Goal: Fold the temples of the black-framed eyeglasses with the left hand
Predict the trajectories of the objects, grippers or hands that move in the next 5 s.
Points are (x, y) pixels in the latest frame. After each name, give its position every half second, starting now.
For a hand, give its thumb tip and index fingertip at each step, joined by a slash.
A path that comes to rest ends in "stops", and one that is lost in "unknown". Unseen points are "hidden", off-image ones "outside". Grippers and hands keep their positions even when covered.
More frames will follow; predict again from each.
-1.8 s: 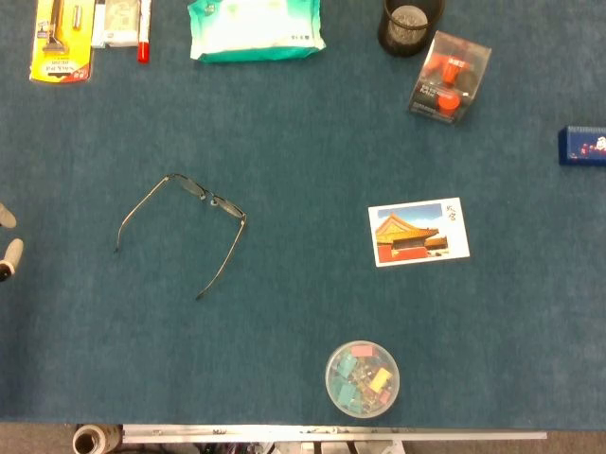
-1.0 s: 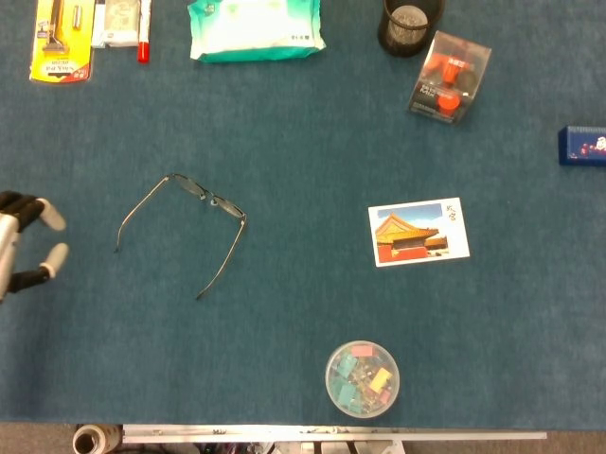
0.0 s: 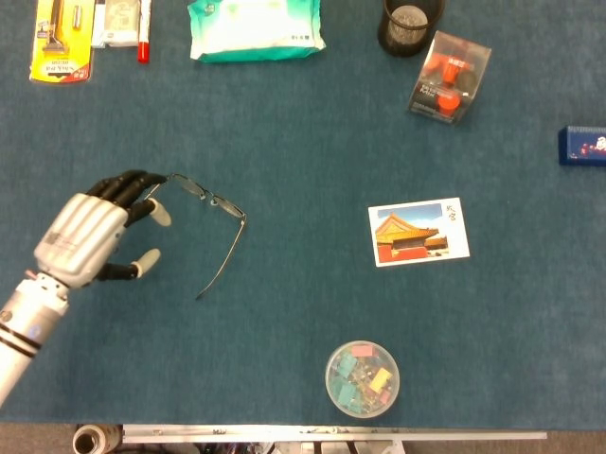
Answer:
black-framed eyeglasses: (189, 221) (189, 221) (189, 221) (189, 221) (189, 221) (197, 210) (208, 194) (215, 184) stops
left robot hand: (157, 252)/(168, 223) (186, 246)/(198, 219) (194, 243)/(207, 219) (201, 239)/(213, 219) (209, 236)/(225, 212) (225, 229)/(242, 205) (229, 225)/(246, 201) (219, 218)/(236, 192) (192, 195)/(206, 167) (170, 161)/(185, 126) (136, 131)/(146, 58)

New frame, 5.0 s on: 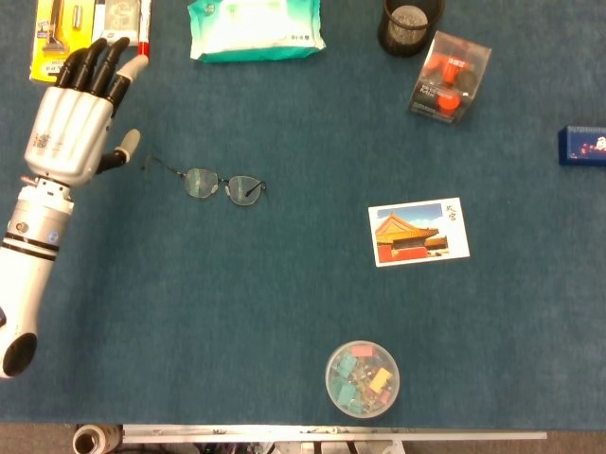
left robot hand: (136, 131)/(146, 58) (140, 142)/(145, 58) (155, 149)/(162, 62) (178, 159)/(187, 73) (202, 171)/(213, 87) (223, 183)/(236, 101) (237, 188)/(254, 109) (246, 188)/(265, 110) (242, 182)/(262, 103) (234, 175)/(252, 95) (236, 179)/(253, 102)

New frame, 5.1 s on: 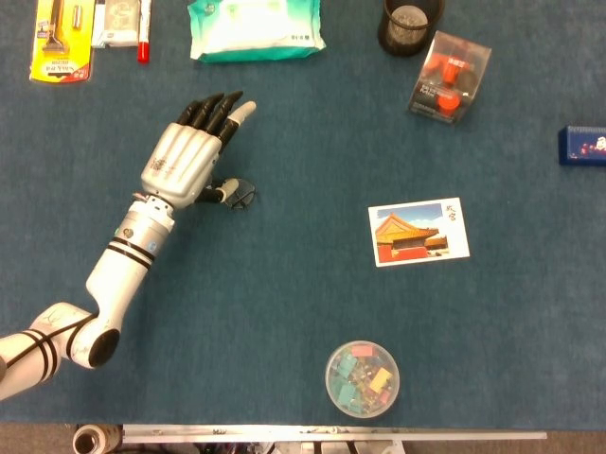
left robot hand: (237, 181)/(254, 104) (244, 186)/(264, 111) (245, 187)/(265, 113) (235, 178)/(254, 101) (189, 168)/(203, 85) (197, 176)/(206, 86) (228, 199)/(238, 102) (257, 203)/(272, 108) (274, 201)/(286, 106) (285, 203)/(298, 111) (292, 202)/(305, 112)

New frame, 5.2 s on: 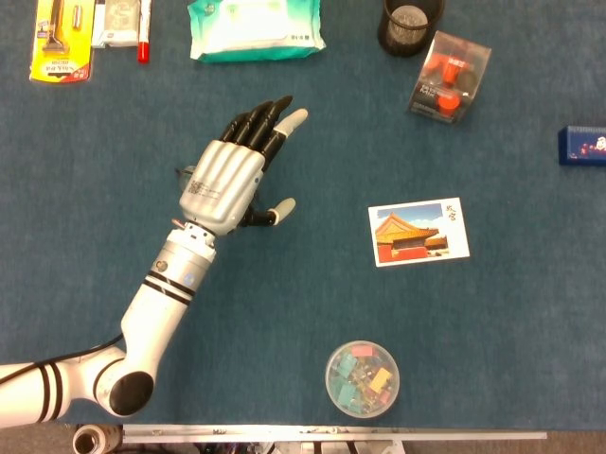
left robot hand: (294, 201)/(306, 112) (286, 195)/(296, 106) (276, 189)/(282, 101) (272, 187)/(278, 102) (265, 178)/(275, 103) (259, 177)/(268, 103) (251, 174)/(258, 102) (243, 174)/(248, 103) (238, 175)/(241, 106) (236, 179)/(241, 113) (236, 182)/(241, 115)

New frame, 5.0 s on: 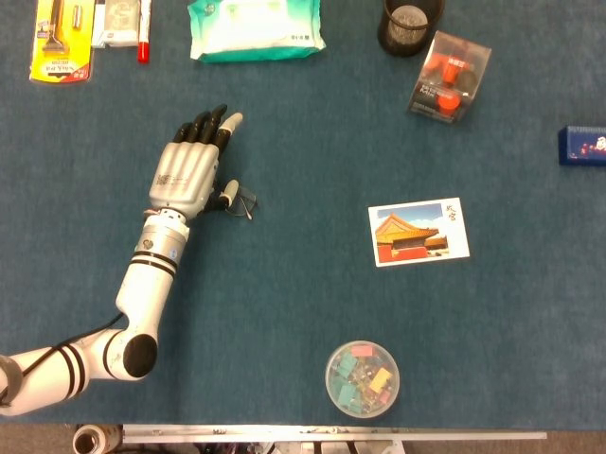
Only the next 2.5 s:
left robot hand: (236, 182)/(241, 115) (235, 183)/(240, 116) (238, 181)/(241, 113) (208, 162)/(216, 98) (119, 187)/(131, 128) (36, 203)/(39, 149)

